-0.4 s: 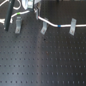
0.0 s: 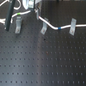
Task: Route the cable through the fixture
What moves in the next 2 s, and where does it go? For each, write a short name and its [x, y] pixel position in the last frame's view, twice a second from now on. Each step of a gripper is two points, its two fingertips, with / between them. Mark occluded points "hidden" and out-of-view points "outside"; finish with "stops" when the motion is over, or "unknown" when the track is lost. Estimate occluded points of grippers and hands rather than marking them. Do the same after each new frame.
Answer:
white cable with colored tape: [41, 18] [42, 17] [43, 16] [44, 16] [44, 16]
robot gripper: [38, 19]/[40, 17] [40, 19]/[41, 16] [41, 18]/[42, 16] [42, 18]/[43, 15] [42, 18]/[43, 15]

